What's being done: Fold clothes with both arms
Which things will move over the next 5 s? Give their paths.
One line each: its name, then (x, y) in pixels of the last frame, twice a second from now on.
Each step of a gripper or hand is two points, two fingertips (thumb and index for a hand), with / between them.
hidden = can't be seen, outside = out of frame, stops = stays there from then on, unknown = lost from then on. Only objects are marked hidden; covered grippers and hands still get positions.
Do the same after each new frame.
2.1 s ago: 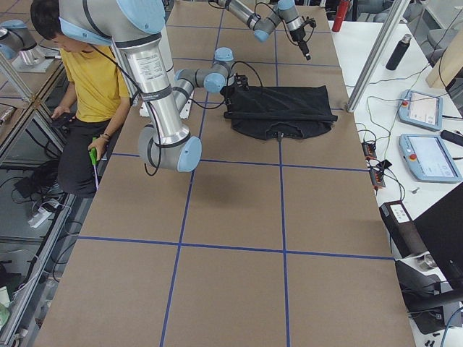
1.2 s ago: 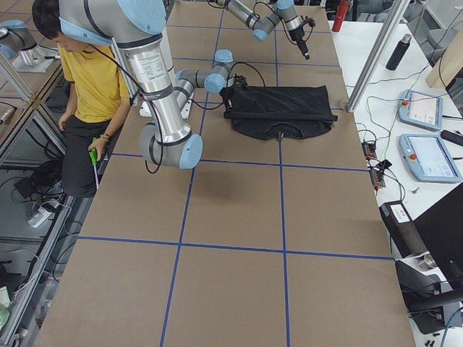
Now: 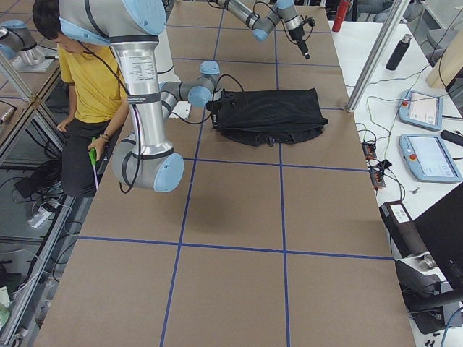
human hand on the left: (65, 129)/(61, 131) (69, 119)/(64, 123) (63, 102)/(59, 104) (53, 79)/(48, 78) (42, 57)/(36, 51) (38, 48)/(32, 41) (38, 48)/(32, 41) (38, 48)/(31, 41) (38, 48)/(33, 41) (45, 49)/(38, 45) (51, 50)/(43, 49)
robot's left gripper: (305, 56)/(308, 60) (305, 56)/(308, 60) (304, 57)/(307, 60) (304, 57)/(307, 60) (304, 56)/(307, 60) (304, 56)/(307, 60) (304, 56)/(307, 60) (304, 56)/(307, 60) (304, 56)/(307, 59) (289, 56)/(294, 56) (251, 68)/(257, 66)
robot's right gripper: (216, 127)/(216, 128) (216, 122)/(215, 131) (228, 117)/(218, 128) (232, 123)/(220, 132) (232, 125)/(221, 133) (232, 128)/(221, 136) (231, 131)/(223, 136) (229, 133)/(228, 134) (229, 131)/(228, 131) (227, 127)/(226, 127) (226, 126)/(226, 127)

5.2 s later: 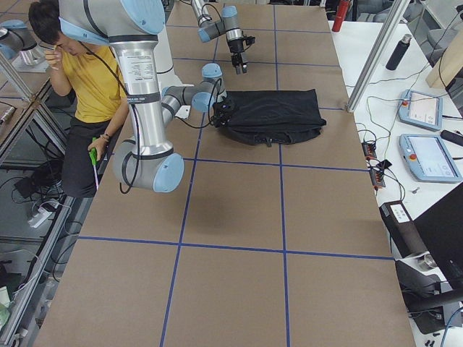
black T-shirt: (271, 116) (270, 116) (270, 116) (270, 116) (269, 116) (267, 115) (267, 114) (275, 113) (283, 113) (288, 114) (288, 115)
human hand on the left: (54, 51)/(46, 51) (54, 52)/(45, 52) (57, 54)/(50, 53) (59, 54)/(54, 50) (61, 54)/(58, 48) (61, 53)/(56, 48) (60, 53)/(54, 48) (60, 53)/(54, 49) (60, 54)/(54, 50) (61, 55)/(56, 51) (64, 55)/(58, 50)
robot's left gripper: (239, 76)/(244, 74) (221, 87)/(226, 87) (218, 90)/(222, 91) (217, 92)/(220, 93) (218, 92)/(218, 92) (217, 85)/(218, 85) (219, 74)/(219, 74) (252, 70)/(252, 70) (278, 70)/(278, 70) (296, 75)/(296, 75) (310, 72)/(314, 73)
robot's right gripper: (226, 126)/(225, 126) (224, 124)/(224, 125) (224, 124)/(224, 124) (224, 124)/(224, 124) (224, 124)/(224, 124) (224, 123)/(223, 124) (223, 116)/(223, 116) (256, 111)/(256, 111) (288, 112)/(287, 112) (303, 121)/(303, 121) (322, 115)/(312, 121)

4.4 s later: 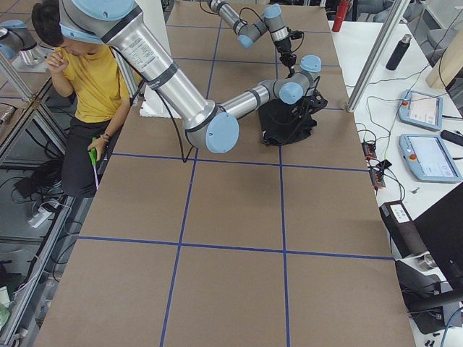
robot's left gripper: (293, 74)/(293, 74) (308, 74)/(312, 75) (311, 67)/(318, 68) (306, 55)/(308, 59) (302, 26)/(299, 32) (294, 2)/(289, 9) outside/(276, 2) outside outside stops
robot's right gripper: (300, 119)/(300, 119) (319, 117)/(312, 122) (330, 111)/(317, 120) (334, 124)/(325, 137) (316, 161)/(315, 180) (283, 195)/(283, 218) (266, 210)/(267, 234) (267, 207)/(269, 231) (270, 210)/(271, 234) (268, 205)/(270, 229) (257, 210)/(258, 234)

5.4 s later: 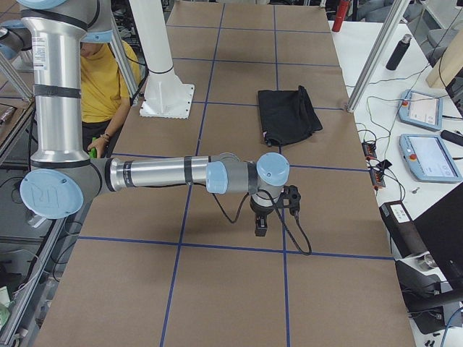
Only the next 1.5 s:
robot's right gripper: (257, 207)/(258, 231) (259, 200)/(261, 224) (259, 195)/(262, 218) (260, 193)/(263, 217)

